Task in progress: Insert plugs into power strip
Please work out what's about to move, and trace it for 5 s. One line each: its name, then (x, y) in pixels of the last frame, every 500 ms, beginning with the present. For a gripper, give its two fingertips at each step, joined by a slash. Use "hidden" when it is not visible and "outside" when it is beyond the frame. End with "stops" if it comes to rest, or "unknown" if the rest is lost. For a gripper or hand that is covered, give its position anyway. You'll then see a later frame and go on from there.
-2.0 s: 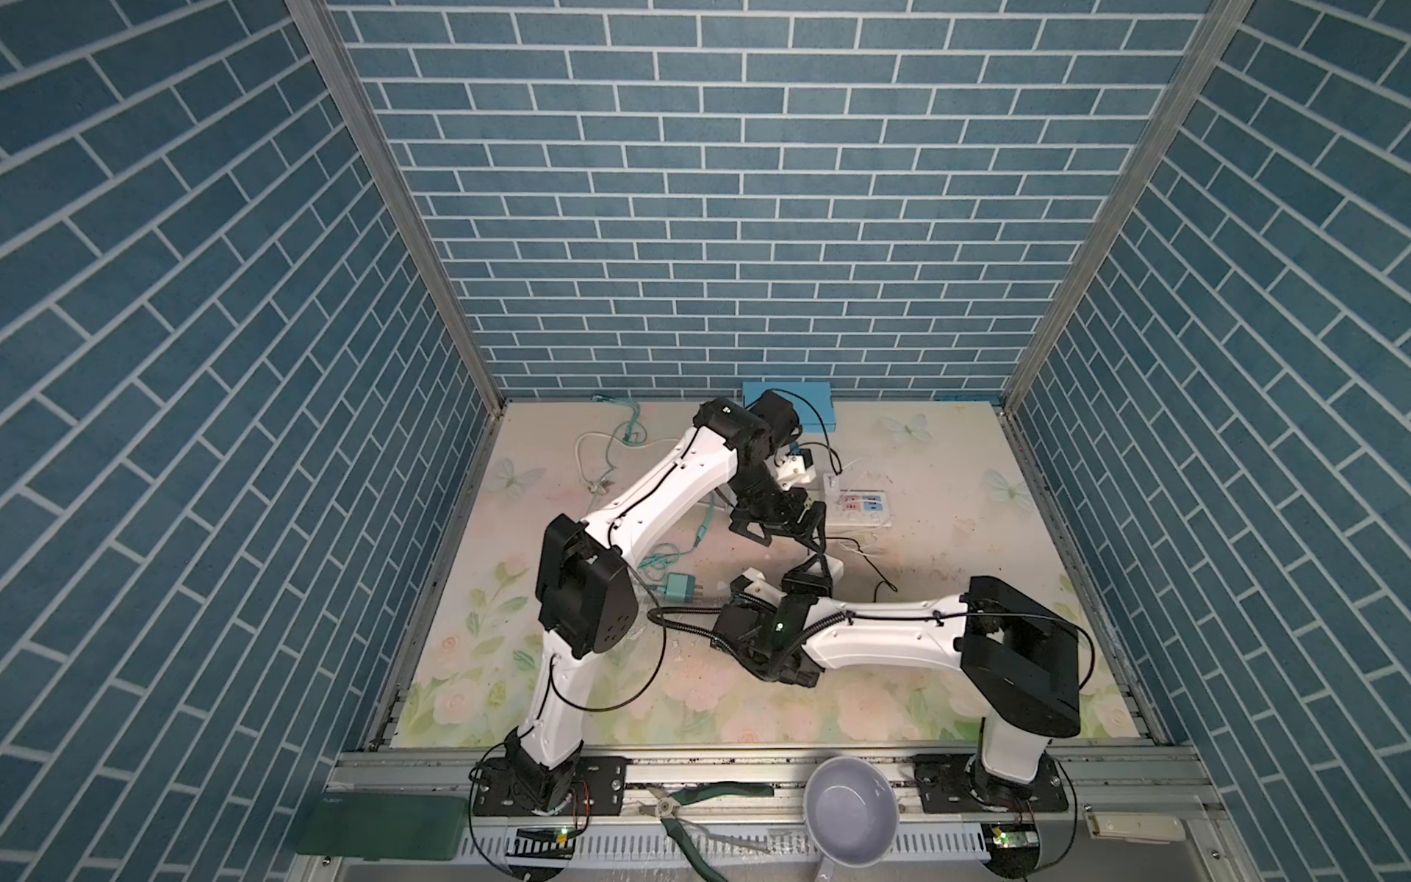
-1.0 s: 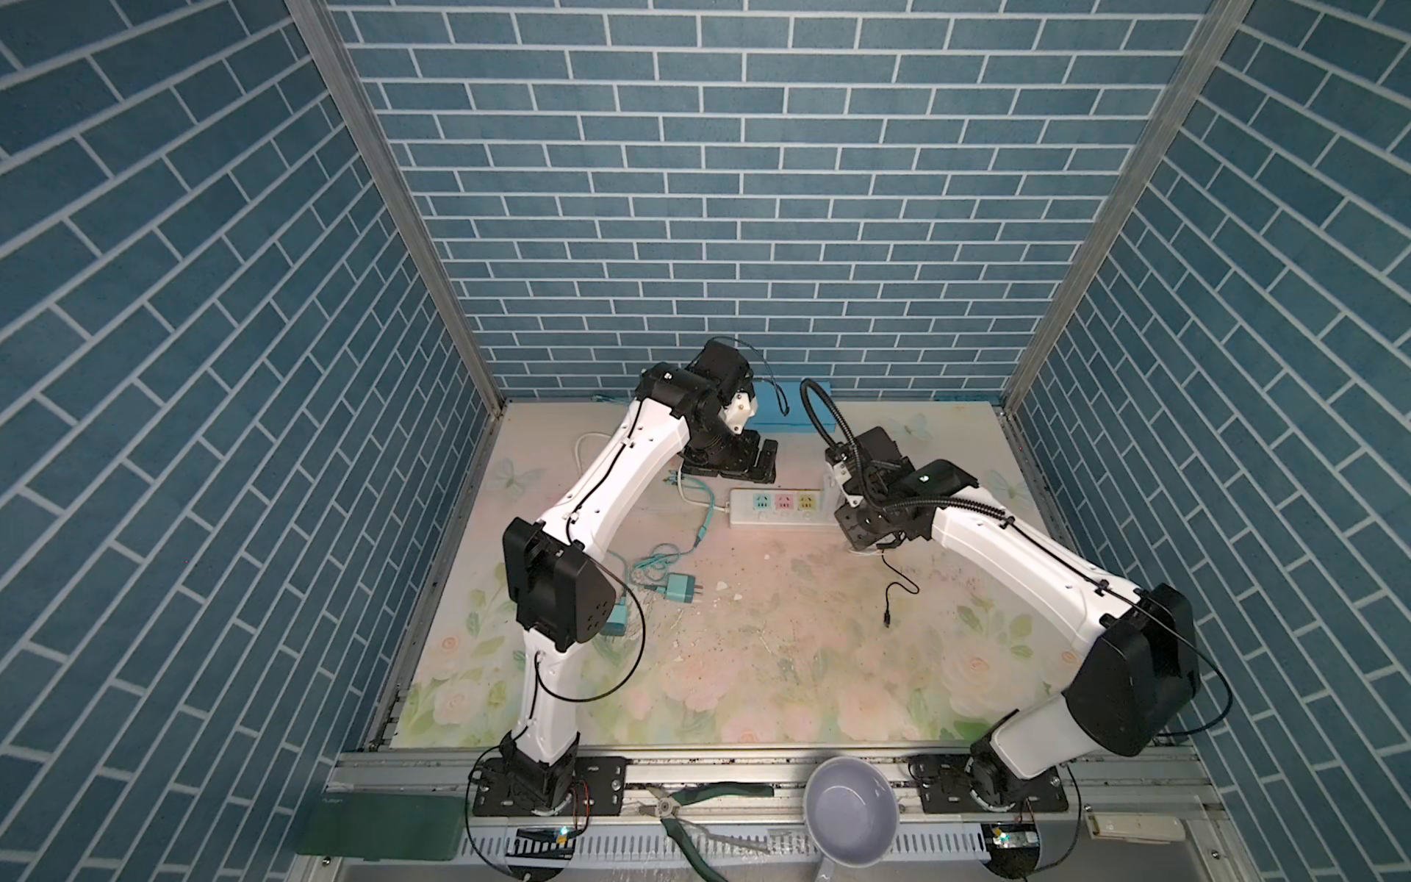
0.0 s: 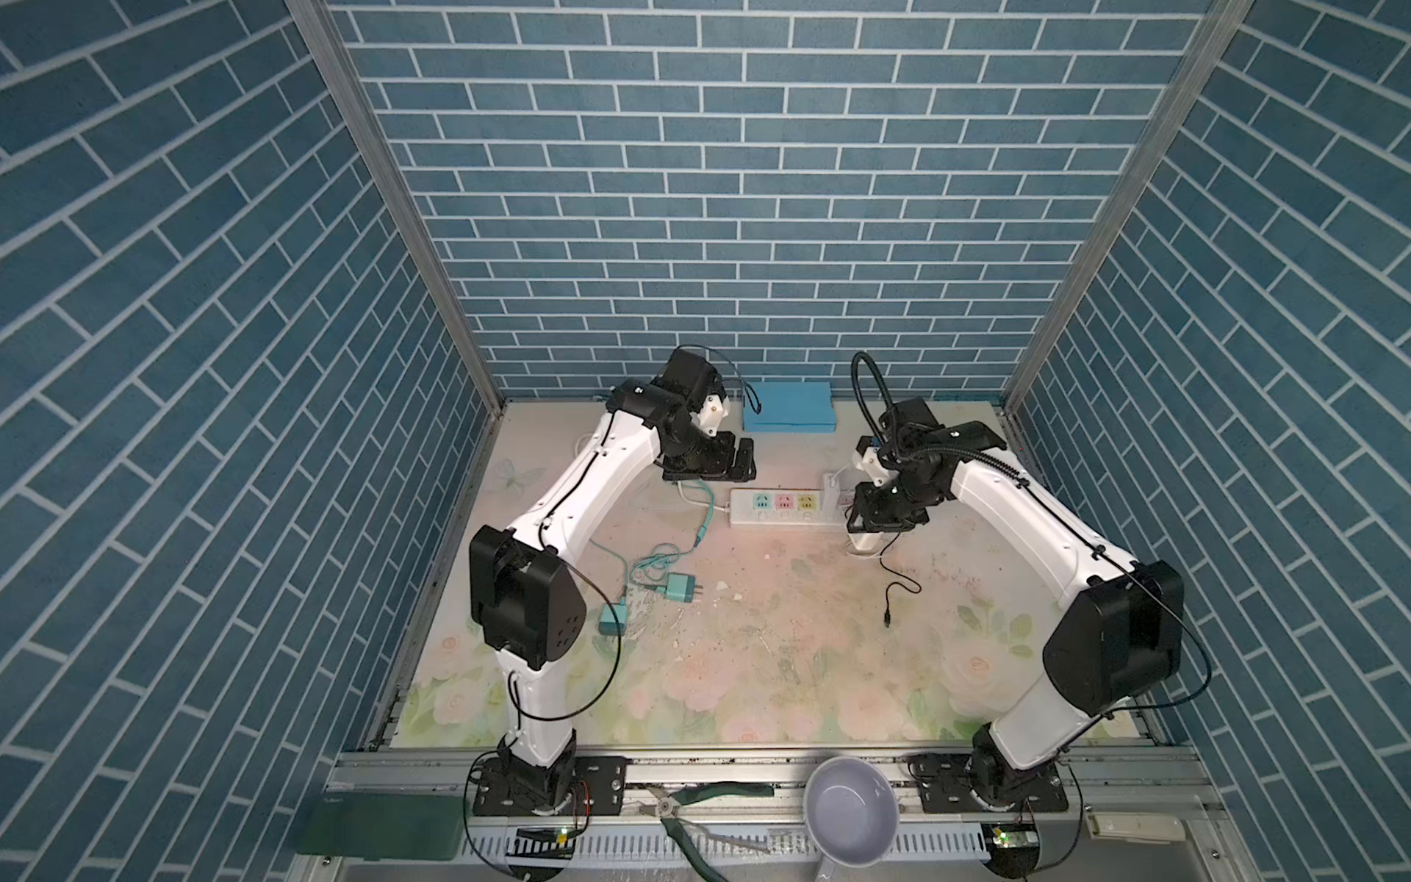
white charger with black cable: (866, 540) (842, 547) (870, 531) (911, 474) (917, 509) (899, 507) (875, 497) (857, 493) (854, 496) stops
right gripper: (853, 529)/(880, 531) (829, 538)/(855, 545) (859, 520)/(885, 529) (902, 461)/(925, 470) (906, 496)/(930, 505) (888, 495)/(912, 503) (864, 487)/(888, 493) (846, 483)/(870, 487) (843, 486)/(867, 490) (844, 492)/(869, 496) (844, 497)/(871, 501)

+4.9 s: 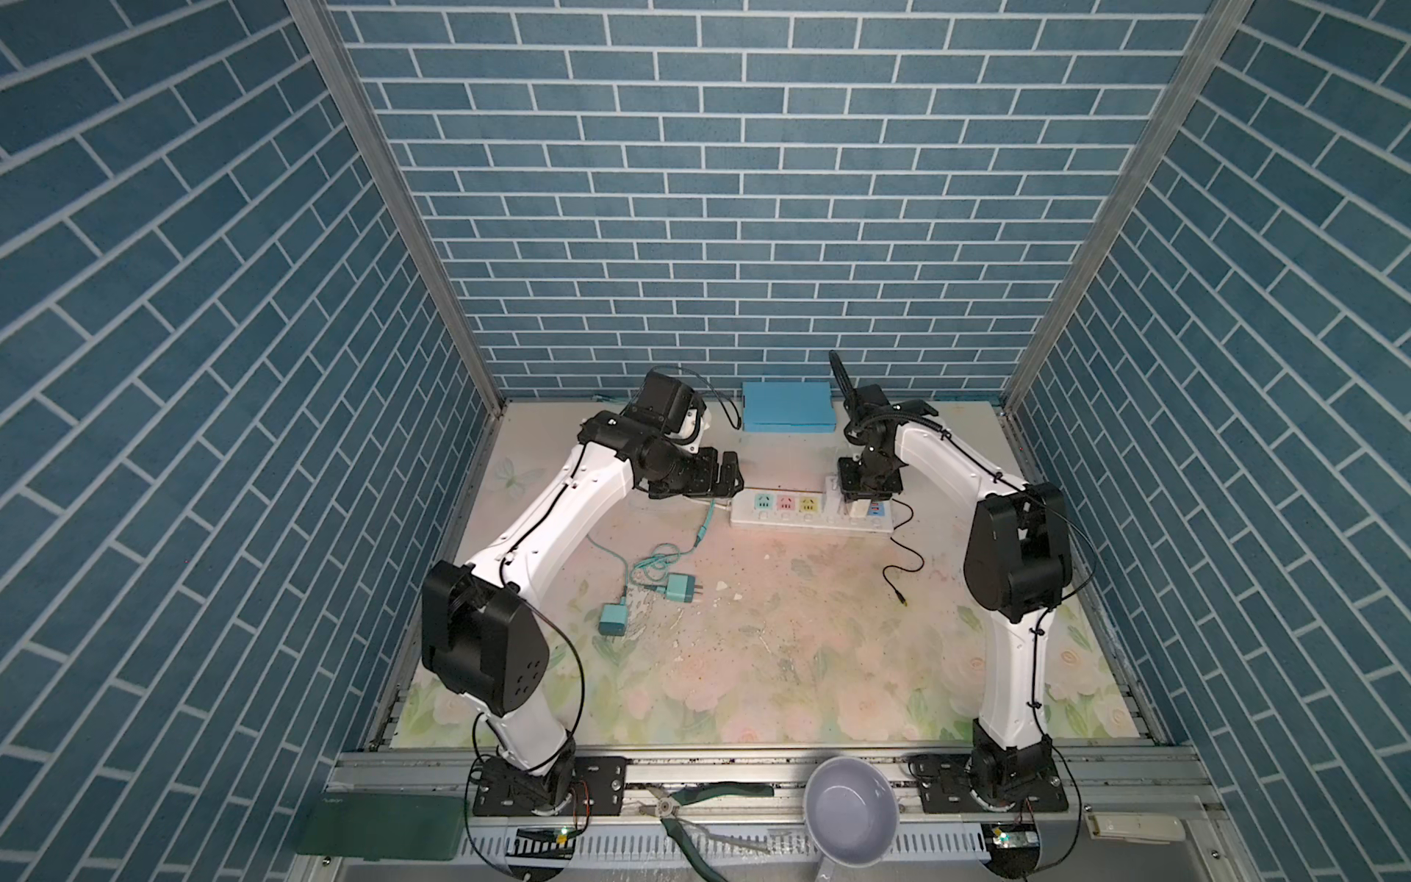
left gripper: (719, 492)/(741, 492) (719, 492)/(741, 492) (717, 494)/(739, 494) (714, 494)/(736, 494) (703, 495)/(725, 495) (690, 492)/(712, 492) (672, 496)/(694, 494) (670, 487)/(692, 485) (668, 496)/(690, 494) (675, 525)/(697, 525) (667, 570)/(690, 566)
right gripper: (844, 496)/(871, 501) (844, 498)/(871, 503) (844, 501)/(871, 505) (840, 503)/(871, 507) (840, 503)/(871, 507) (840, 503)/(871, 507) (840, 505)/(871, 509) (838, 507)/(873, 512) (840, 512)/(875, 516) (844, 509)/(878, 516) (819, 539)/(843, 547)

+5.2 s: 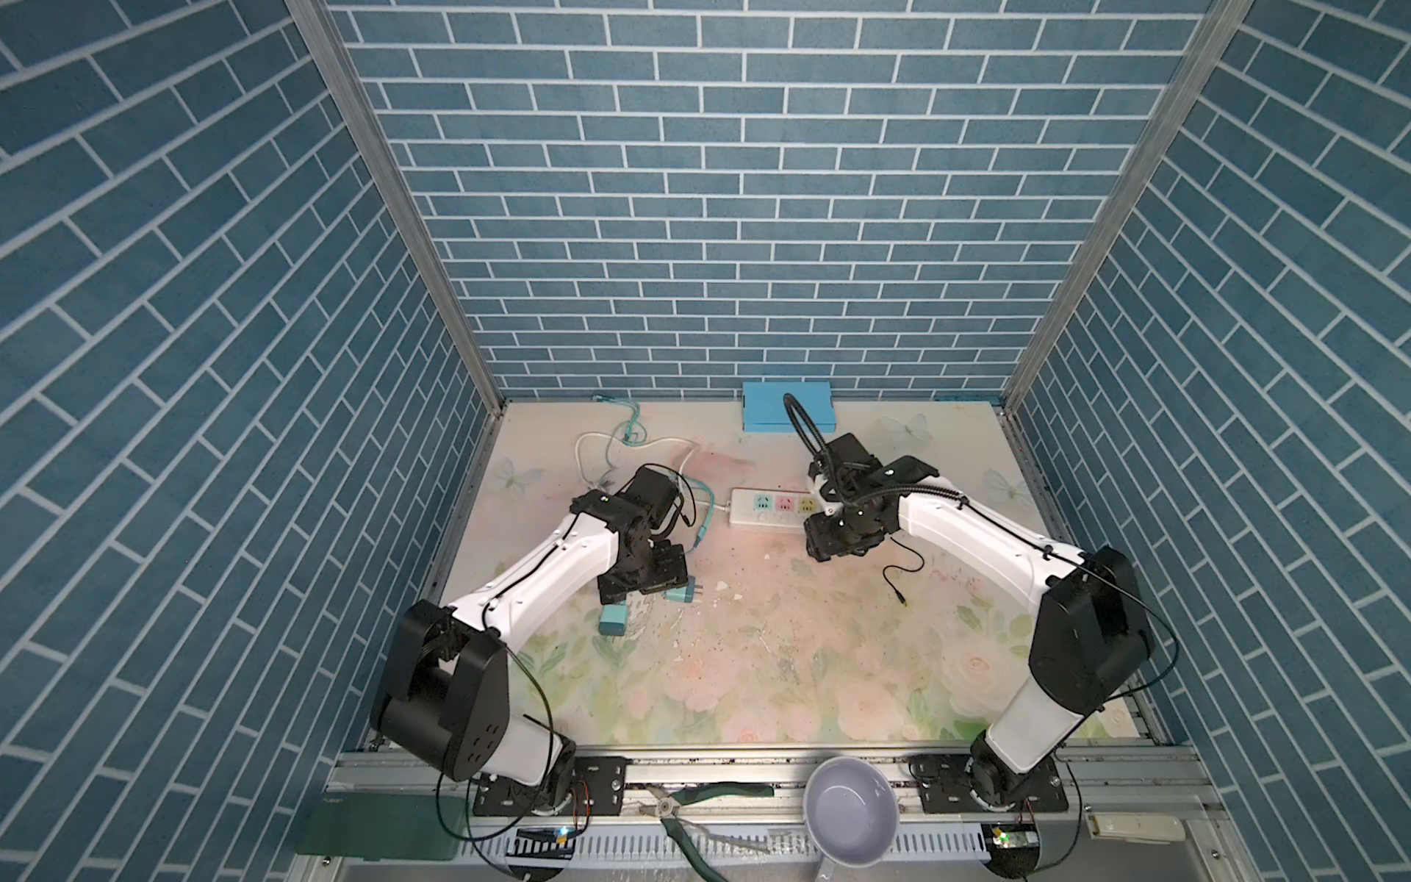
teal charger with teal cable: (679, 587) (680, 587) (683, 587) (683, 587) (683, 587) (683, 587) (683, 587) (687, 578) (725, 549) (736, 545) (738, 548)
left gripper: (664, 589)/(688, 582) (682, 591)/(706, 578) (702, 576)/(727, 568) (704, 572)/(729, 577) (698, 593)/(716, 596) (687, 591)/(702, 598) (686, 590)/(699, 601) (686, 576)/(699, 589) (721, 540)/(739, 555) (731, 534)/(751, 548) (732, 537)/(753, 549)
right gripper: (809, 551)/(829, 560) (800, 547)/(820, 556) (812, 544)/(832, 552) (834, 546)/(854, 555) (841, 545)/(861, 553) (856, 545)/(876, 553) (860, 545)/(880, 553) (860, 545)/(880, 553) (833, 561)/(855, 583) (793, 568)/(811, 585) (751, 574)/(764, 578)

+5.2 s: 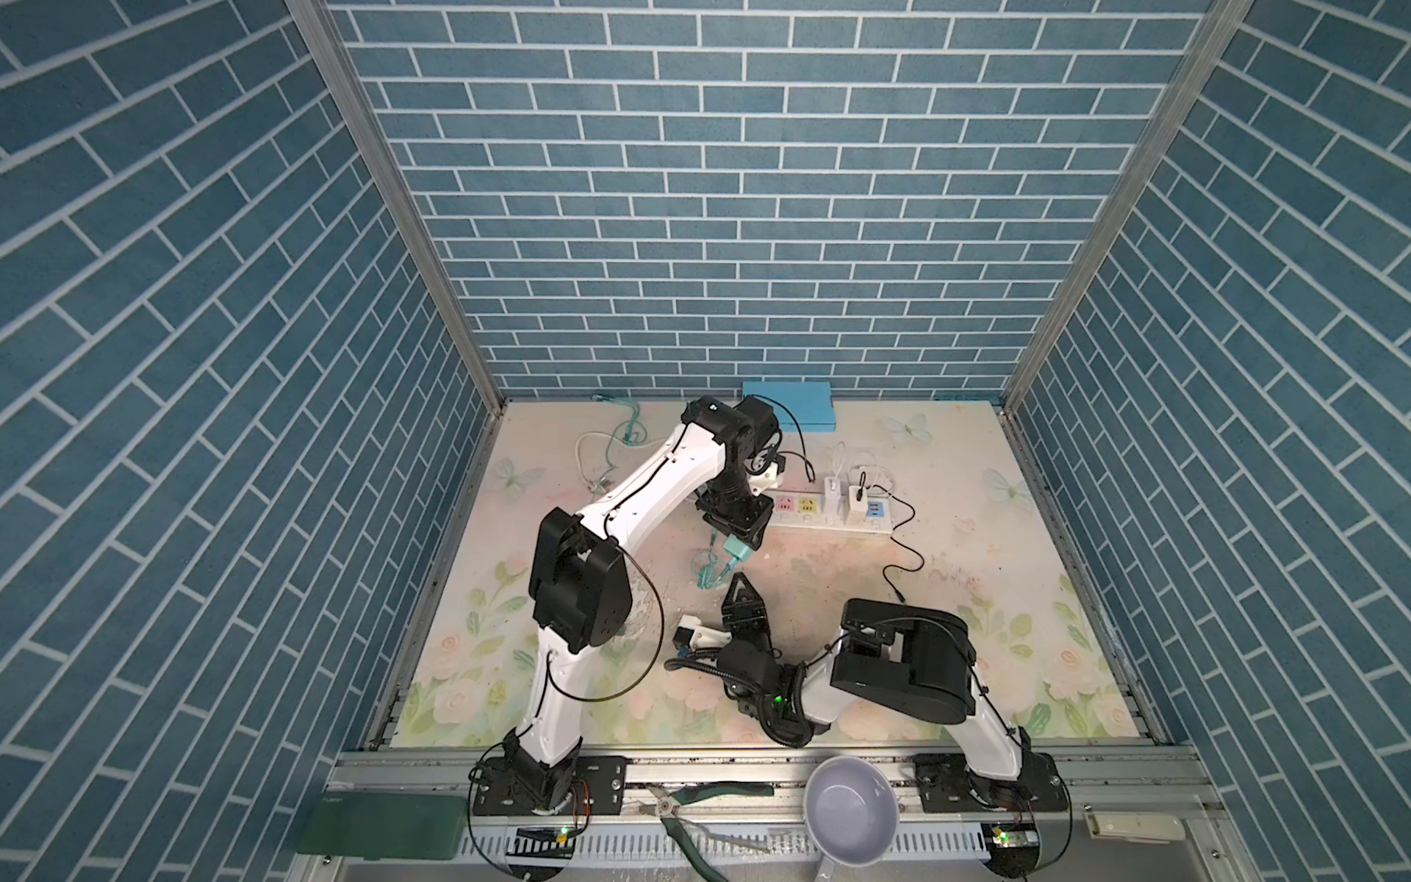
teal charger with teal cable: (739, 549) (736, 545) (728, 536) (720, 532) (719, 531) (717, 531) (721, 538) (723, 540) (743, 526) (778, 501) hidden
left gripper: (732, 538)/(754, 549) (730, 534)/(754, 542) (723, 523)/(747, 531) (715, 523)/(740, 531) (714, 519)/(739, 528) (712, 520)/(737, 527) (718, 527)/(744, 533) (721, 529)/(749, 536) (720, 511)/(745, 515) (680, 480)/(704, 477) (640, 485)/(662, 480)
right gripper: (734, 576)/(745, 576) (734, 558)/(750, 560) (728, 547)/(745, 547) (718, 535)/(734, 535) (720, 532)/(734, 534) (719, 529)/(732, 532) (716, 534)/(734, 535) (714, 534)/(733, 536) (733, 520)/(752, 524) (767, 492)/(791, 497) (764, 492)/(788, 500)

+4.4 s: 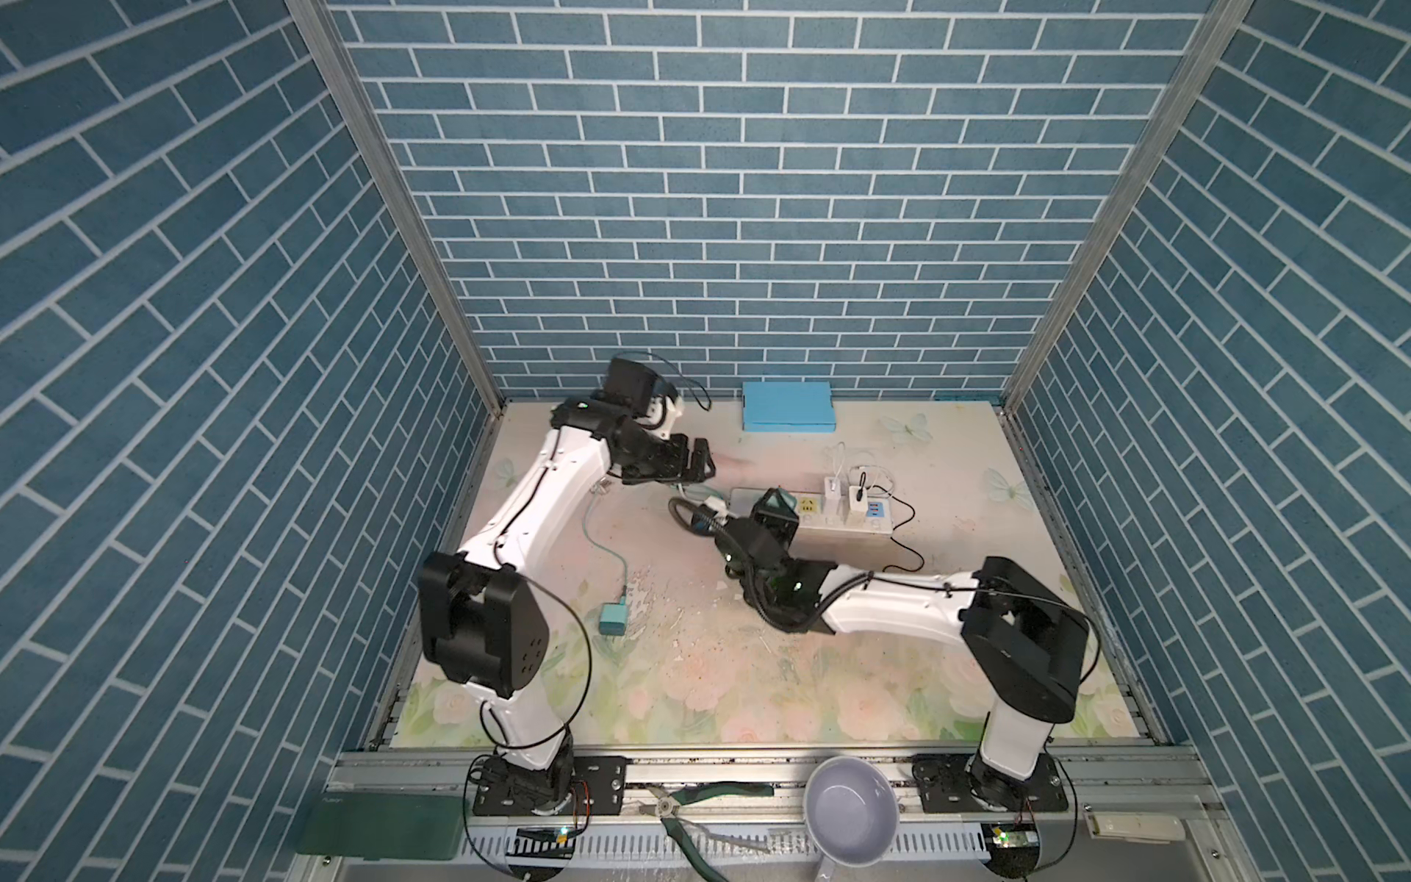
left gripper: (688, 478)/(712, 476) (648, 484)/(670, 479) (620, 490)/(642, 485) (616, 490)/(638, 484) (615, 490)/(637, 483) (617, 495)/(639, 489) stops

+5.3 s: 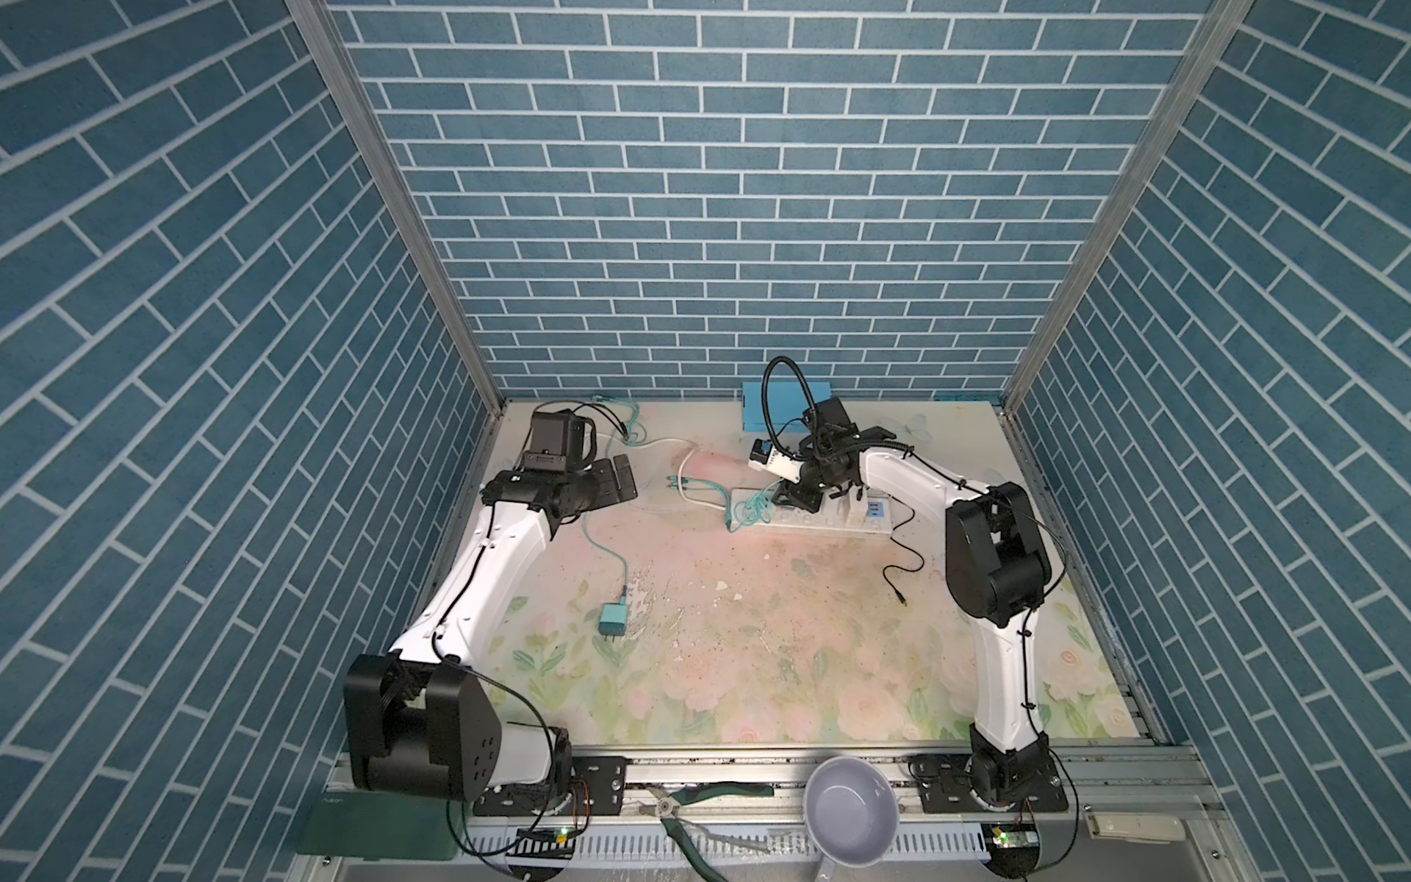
white charger with black cable: (855, 501) (855, 501) (864, 507) (866, 510) (870, 518) (880, 544) (880, 564) (869, 571) stops
white power strip: (811, 509) (811, 509) (818, 512) (819, 513) (824, 519) (833, 544) (835, 562) (827, 562) stops
left gripper: (615, 503)/(637, 496) (615, 503)/(637, 496) (613, 501)/(635, 494) (608, 486)/(630, 478) (605, 482)/(627, 473) (604, 484)/(626, 475) (607, 486)/(629, 478) (609, 488)/(631, 480) (612, 495)/(634, 488) (625, 529)/(647, 524) (637, 571)/(659, 567)
right gripper: (778, 503)/(800, 509) (778, 503)/(800, 509) (783, 503)/(805, 512) (785, 503)/(807, 512) (789, 507)/(811, 517) (794, 527)/(816, 538) (792, 541)/(814, 553) (785, 541)/(807, 556) (782, 542)/(805, 557) (786, 534)/(812, 550) (789, 512)/(818, 529)

